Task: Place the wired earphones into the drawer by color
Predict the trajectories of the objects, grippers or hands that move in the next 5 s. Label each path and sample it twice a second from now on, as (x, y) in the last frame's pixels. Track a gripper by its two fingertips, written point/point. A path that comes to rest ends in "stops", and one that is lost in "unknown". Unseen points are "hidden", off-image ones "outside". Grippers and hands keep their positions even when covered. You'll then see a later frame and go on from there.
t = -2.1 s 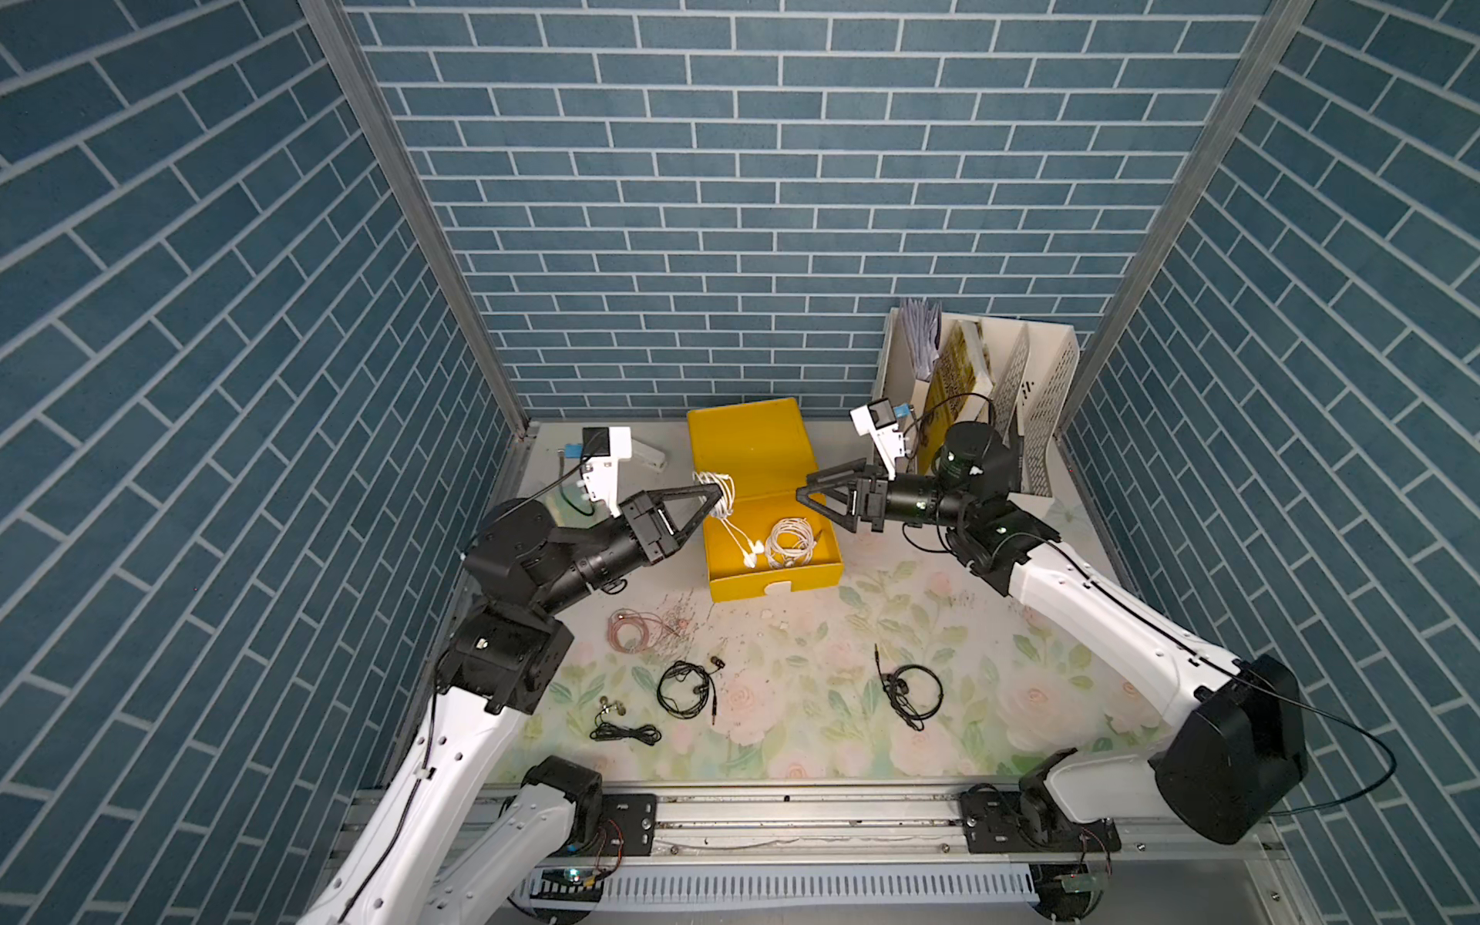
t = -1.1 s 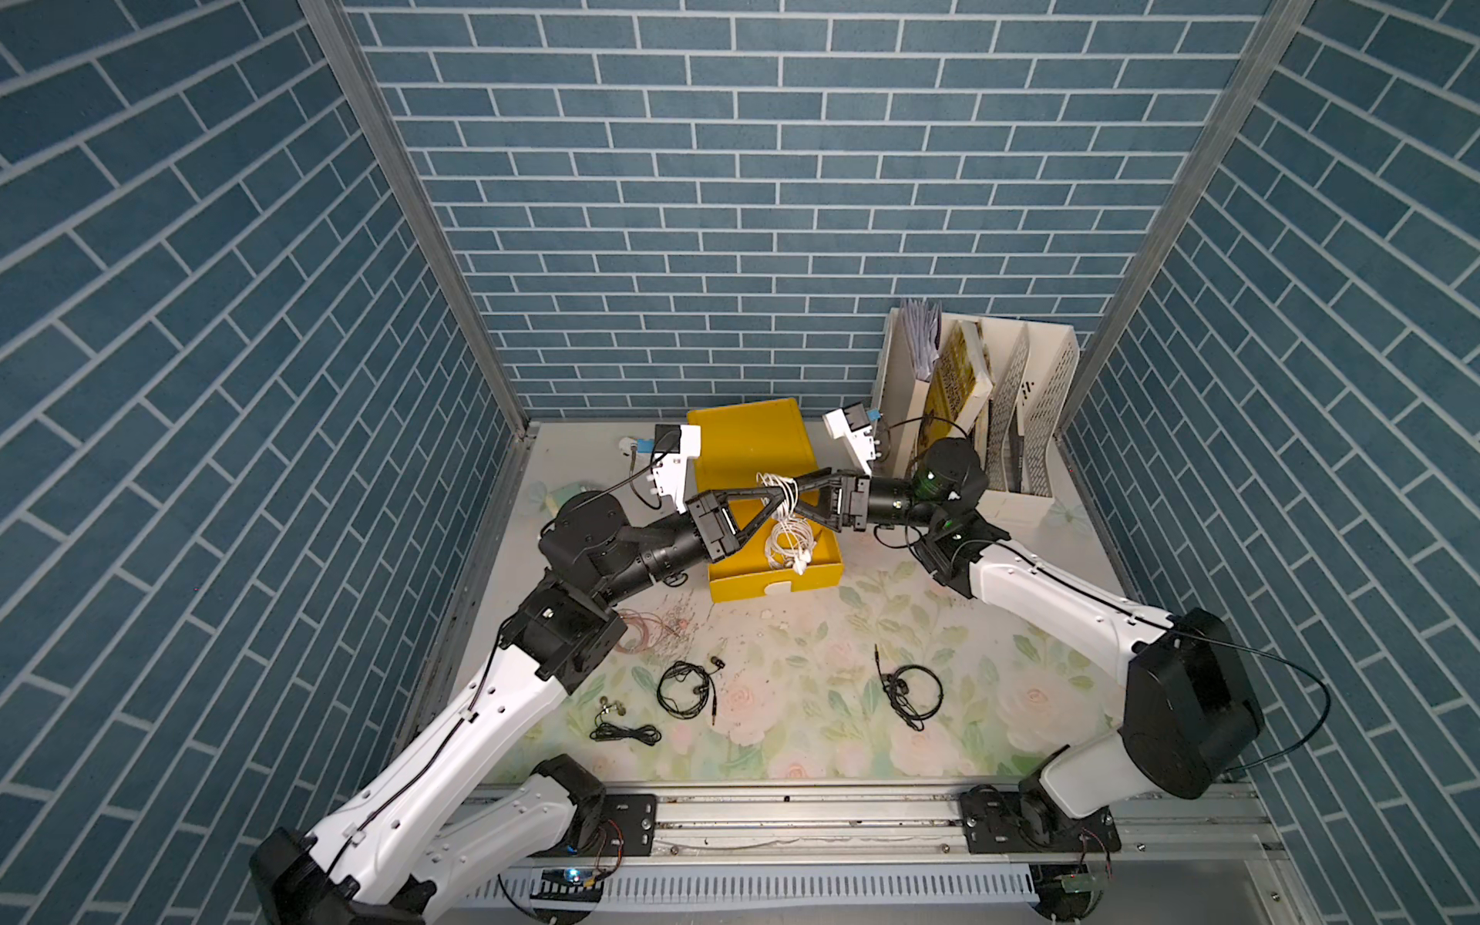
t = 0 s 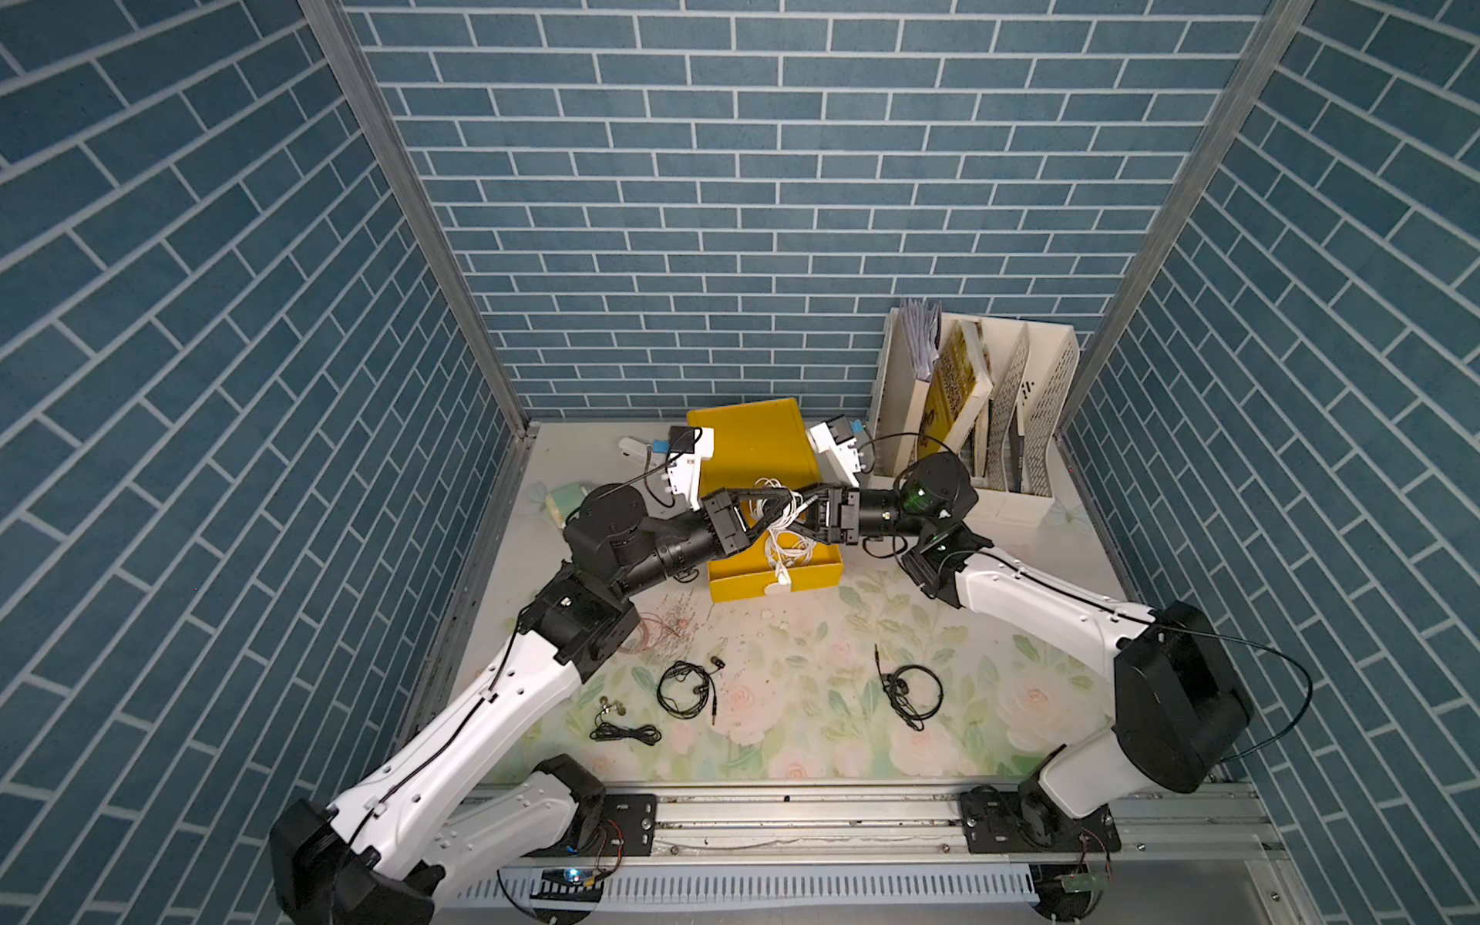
white wired earphones: (782, 523) (782, 523) (777, 517) (768, 515) (759, 524) (753, 542) (743, 549) (735, 548) (735, 547) hidden hidden
yellow top drawer: (772, 548) (772, 548) (772, 548) (772, 548) (772, 548) (772, 548) (772, 548) (772, 548) (772, 547) (769, 533) (763, 512)
left gripper: (793, 493)/(793, 499) (793, 493)/(793, 499) (781, 494)/(781, 501) (771, 496)/(771, 503) (768, 504)/(768, 511) (773, 516)/(772, 525) (779, 457)/(770, 483) (776, 382)/(768, 421) (760, 370)/(760, 404) (753, 373)/(753, 404) (751, 378)/(751, 407)
right gripper: (779, 493)/(779, 516) (779, 495)/(779, 516) (785, 491)/(786, 507) (802, 484)/(803, 492) (816, 484)/(816, 488) (820, 487)/(820, 492) (809, 535)/(809, 540) (797, 593)/(798, 599) (797, 590)/(799, 597) (793, 563)/(795, 570) (786, 534)/(786, 541)

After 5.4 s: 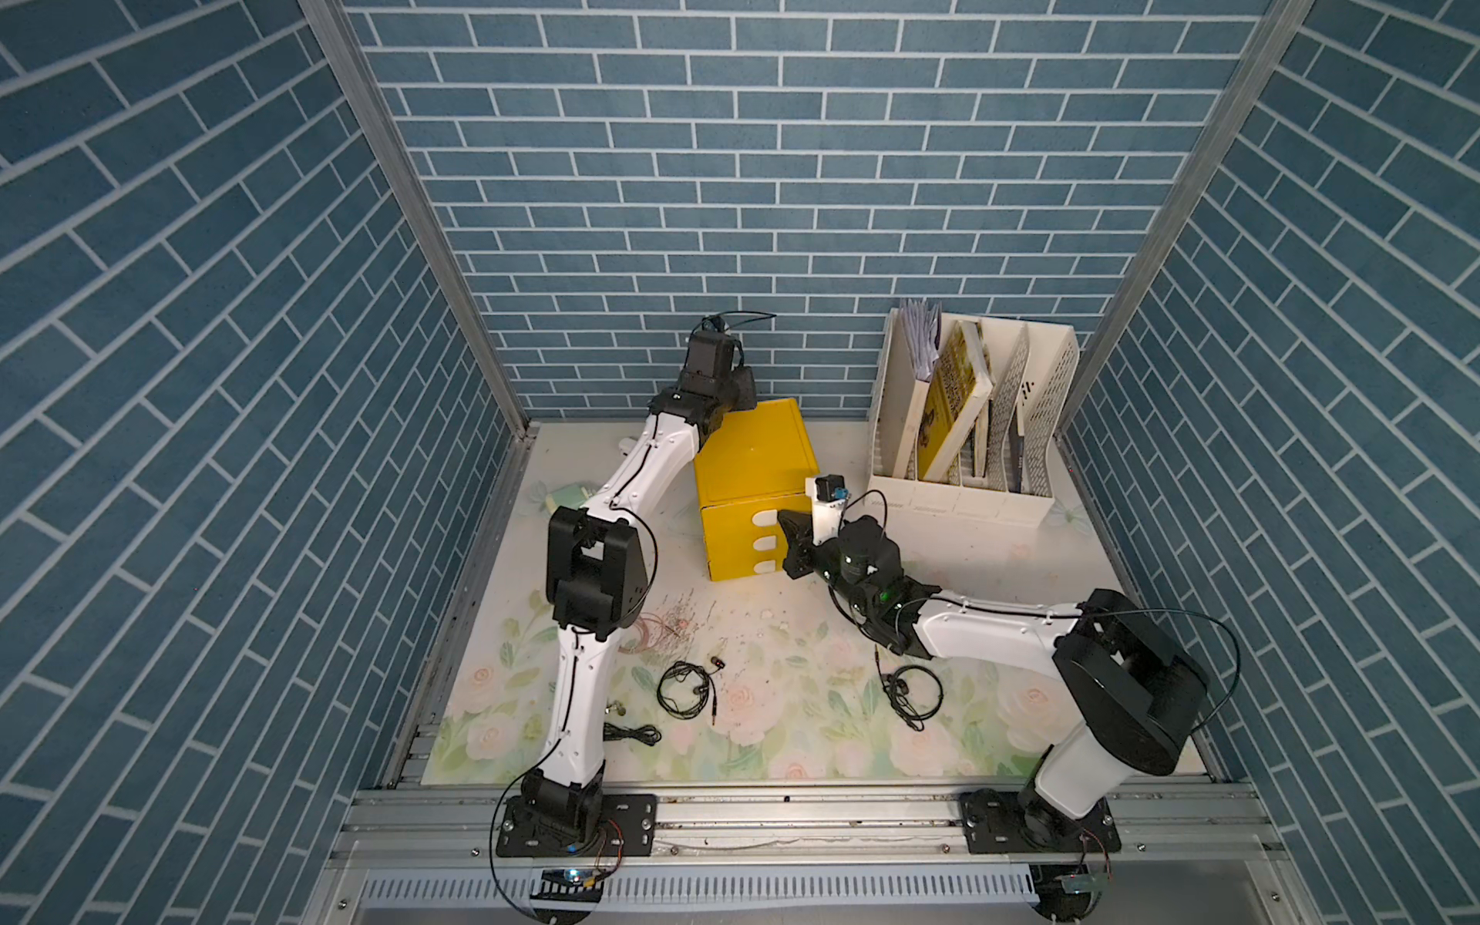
right gripper: (779, 511)/(779, 518) (788, 536)/(788, 543) (778, 553)/(778, 560) (763, 548)/(763, 556) (757, 538)/(757, 546) (760, 530)/(760, 538) (765, 523)/(764, 536) stops

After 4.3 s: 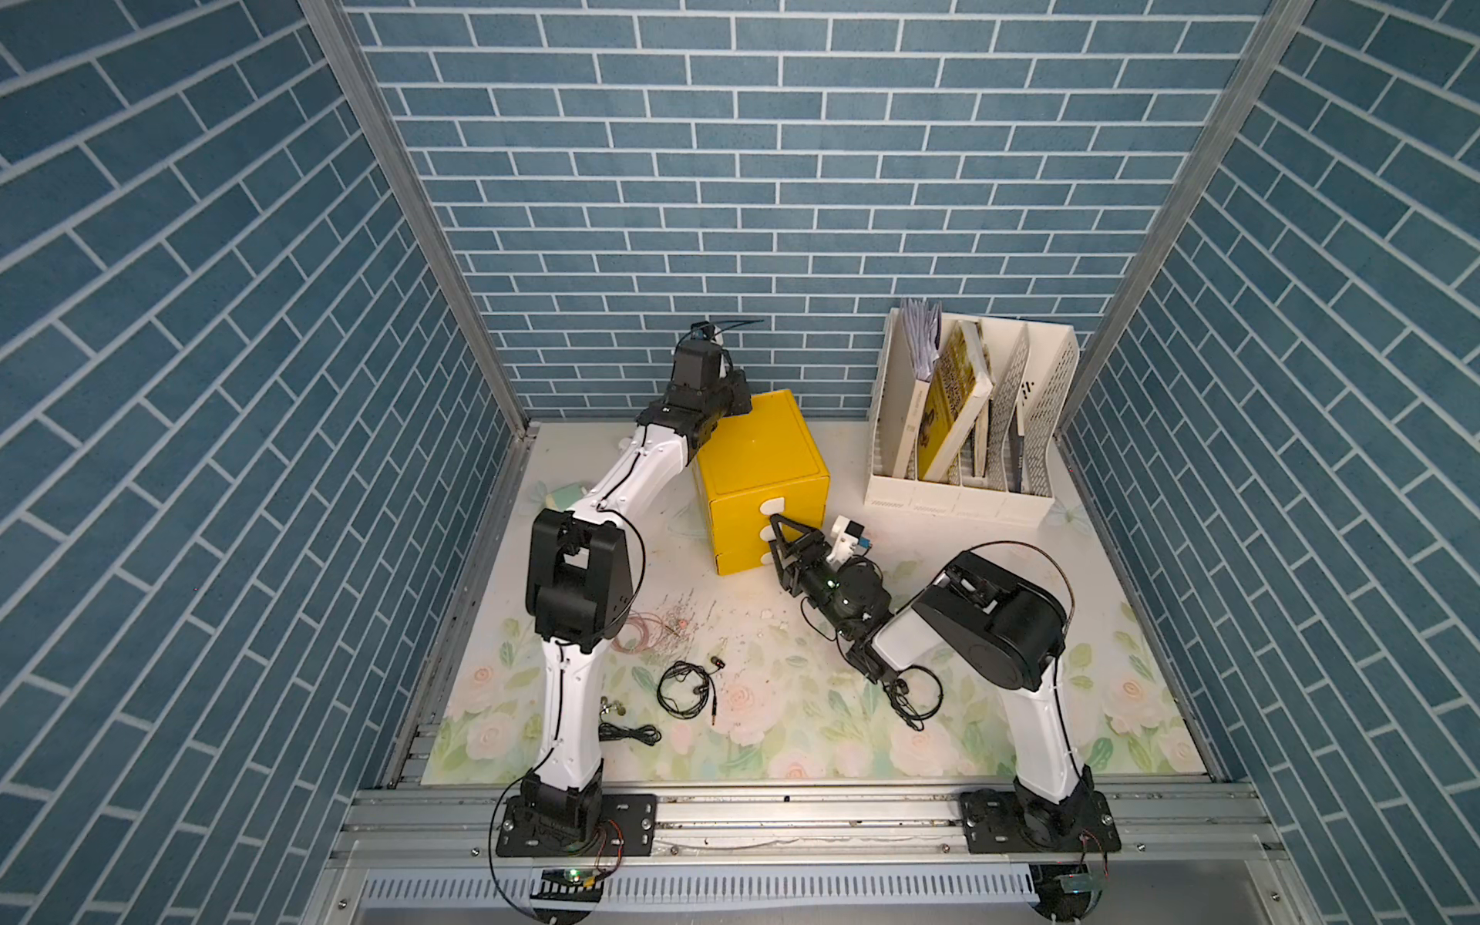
yellow middle drawer: (765, 511) (765, 511) (765, 509) (770, 517) (774, 526) (780, 540) stops
left gripper: (745, 382)/(747, 412) (745, 382)/(747, 412) (742, 382)/(747, 412) (742, 382)/(747, 412) (742, 382)/(747, 412) (742, 382)/(747, 412) (746, 380)/(749, 412) (745, 382)/(747, 417) (732, 434)/(733, 477) (744, 506)/(743, 557) (778, 577)/(777, 632)
right gripper: (772, 516)/(770, 543) (768, 523)/(768, 539) (770, 518)/(768, 534) (776, 526)/(774, 543) (783, 535)/(780, 551) (790, 562)/(787, 577) (791, 578)/(789, 599) (805, 574)/(805, 604) (858, 559)/(860, 589) (891, 574)/(894, 608) (896, 620)/(902, 659)

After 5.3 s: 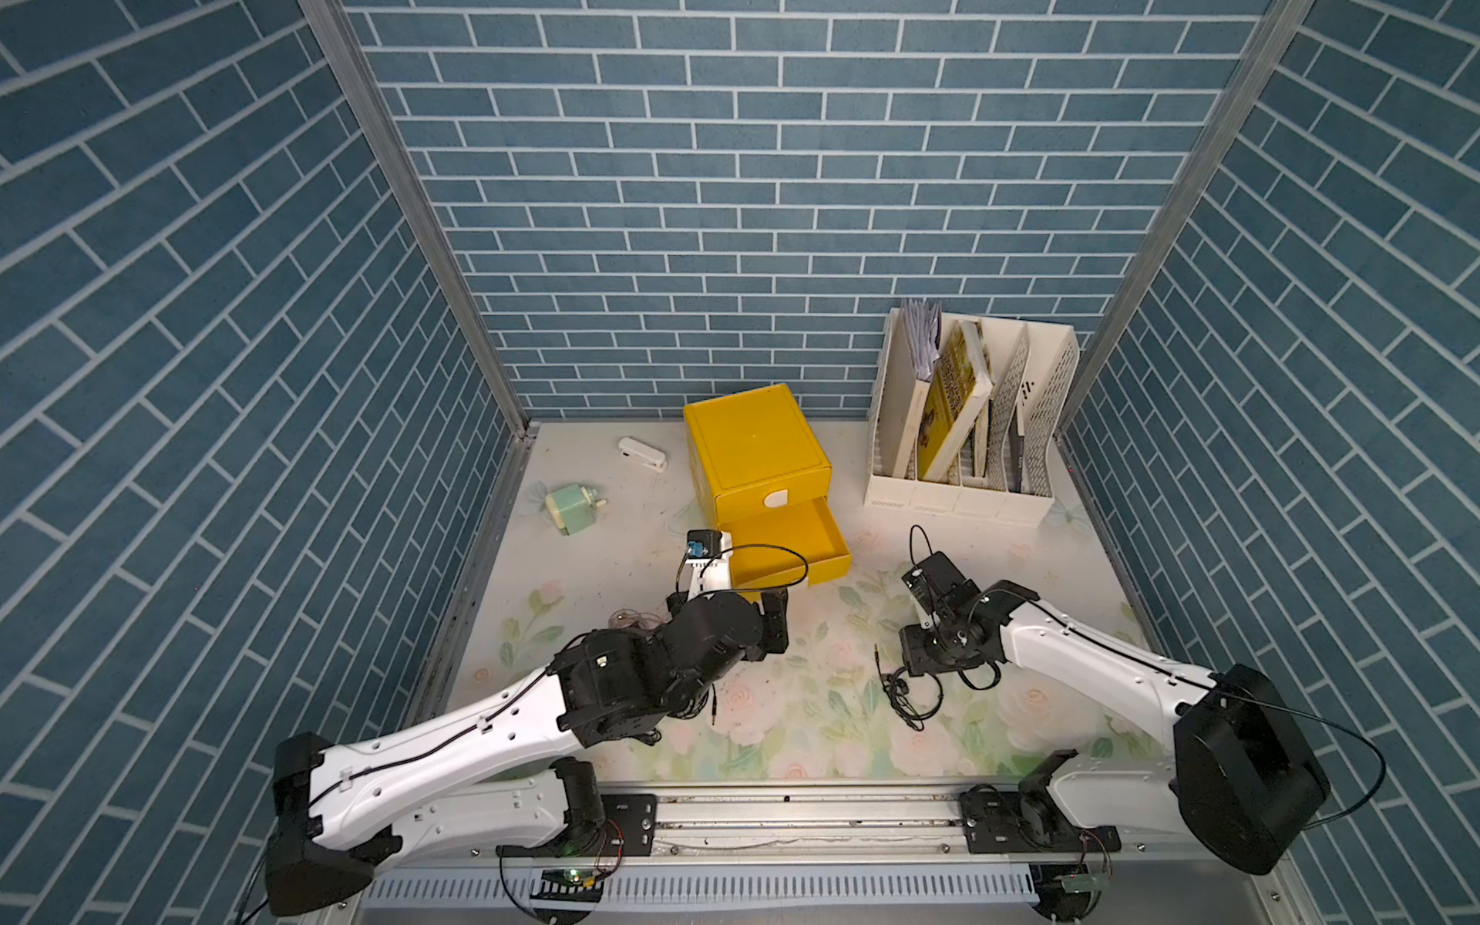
coiled black earphones: (911, 691) (911, 691) (910, 679) (908, 650) (892, 567) (840, 524) (818, 528) (800, 533) stops
left gripper: (784, 592)/(784, 647) (784, 592)/(786, 650) (775, 595)/(776, 652) (763, 599)/(764, 656) (741, 615)/(746, 667) (736, 634)/(742, 680) (737, 638)/(742, 683) (738, 641)/(742, 684) (734, 644)/(739, 686) (719, 658)/(720, 692) (719, 662)/(696, 696)
right gripper: (902, 634)/(909, 673) (911, 645)/(920, 684) (909, 653)/(915, 677) (908, 641)/(912, 652) (906, 555)/(908, 566) (862, 509)/(865, 518) (838, 512)/(840, 521) (817, 511)/(820, 525) (813, 499)/(818, 532) (821, 489)/(825, 526) (831, 497)/(836, 534)

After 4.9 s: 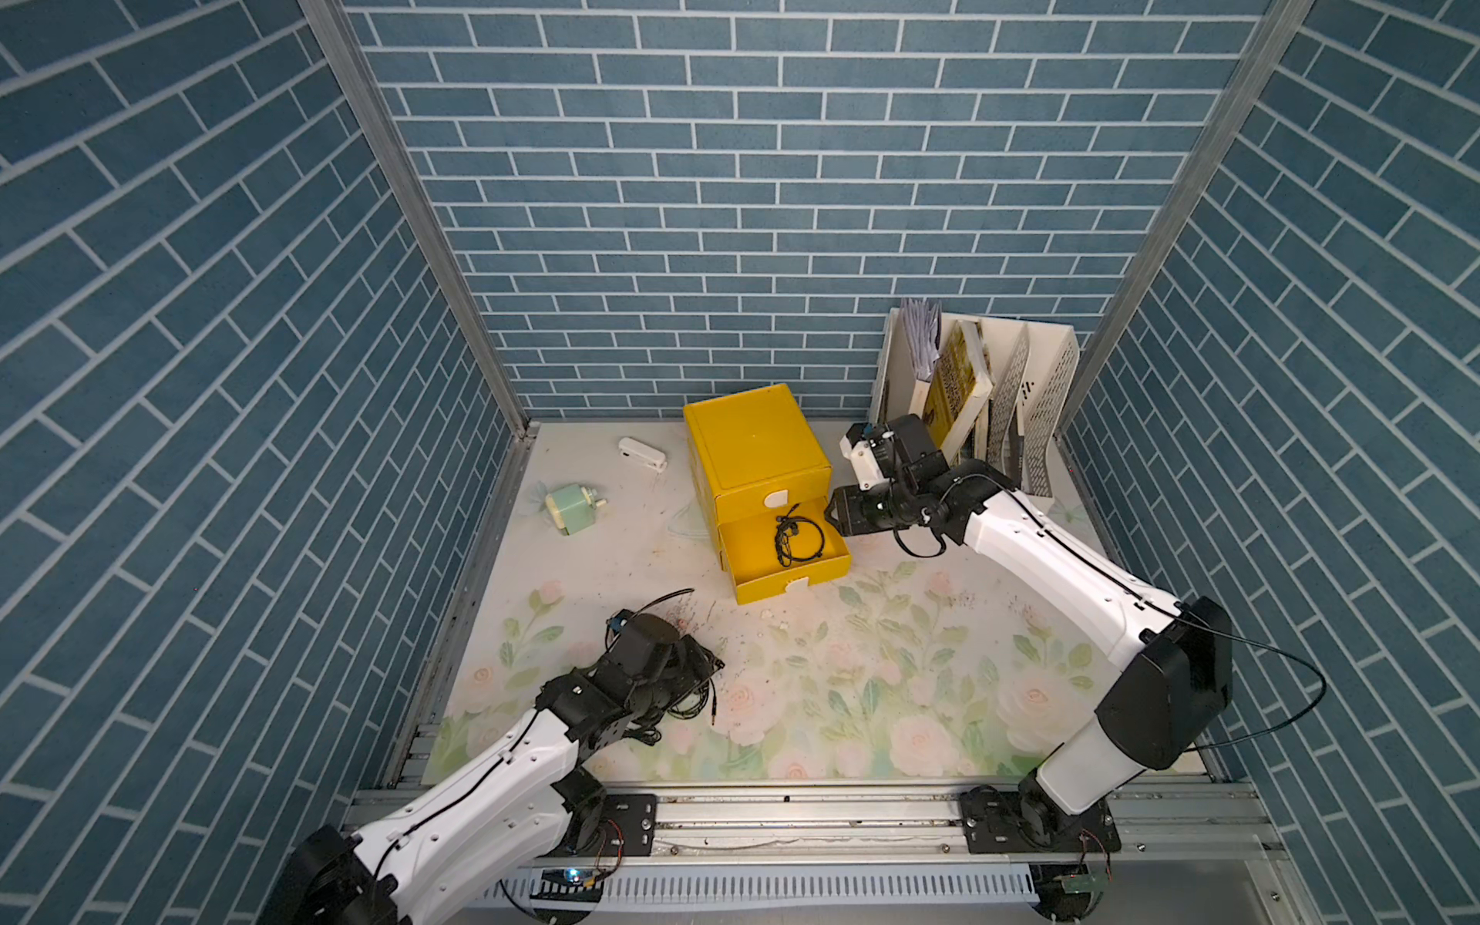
coiled black earphones: (687, 689) (687, 689) (687, 689) (691, 687) (676, 679) (683, 659) (713, 612) (738, 576) (746, 567) (754, 559) (754, 557)
left gripper: (719, 661)/(701, 694) (715, 664)/(668, 708) (710, 666)/(673, 703) (706, 662)/(673, 687) (682, 678)/(671, 686) (691, 656)/(680, 664) (730, 603)/(720, 612) (761, 563)/(751, 572) (769, 558)/(760, 567) (777, 552)/(768, 562) (784, 548)/(763, 569)
right gripper: (830, 495)/(835, 532) (839, 509)/(844, 546) (851, 525)/(858, 562) (859, 529)/(866, 566) (863, 530)/(870, 567) (864, 530)/(873, 570) (867, 533)/(876, 572) (871, 536)/(880, 575) (876, 542)/(887, 583) stops

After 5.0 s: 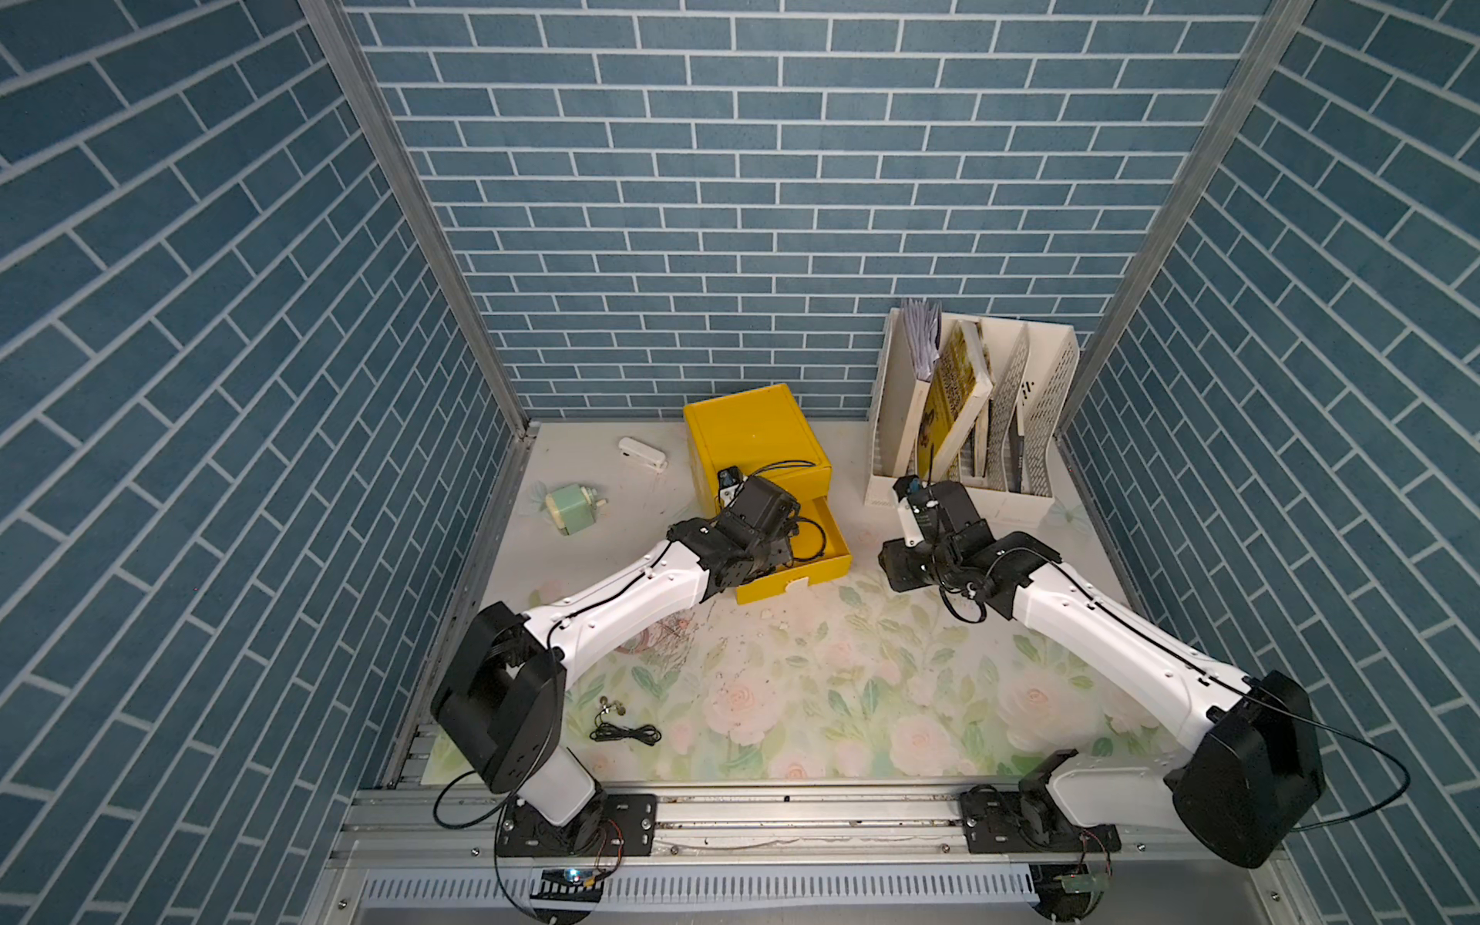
bundled black earphones: (622, 728) (622, 728) (622, 728) hidden hidden hidden hidden hidden (651, 561) (713, 523) (749, 534)
left gripper: (784, 548)/(763, 569) (726, 520)/(726, 562) (719, 629)/(666, 689) (671, 711)/(619, 722) (647, 742)/(607, 739) (637, 749)/(613, 748) (630, 748)/(619, 748) (635, 691)/(625, 691) (658, 570)/(653, 572) (719, 536)/(721, 543) (752, 543)/(754, 550)
right gripper: (881, 546)/(893, 587) (883, 546)/(893, 587) (881, 550)/(895, 592) (883, 557)/(895, 599) (883, 560)/(894, 602) (882, 561)/(893, 603) (880, 562)/(893, 604) (874, 558)/(891, 599) (851, 544)/(870, 574) (817, 522)/(822, 535) (809, 486)/(798, 502)

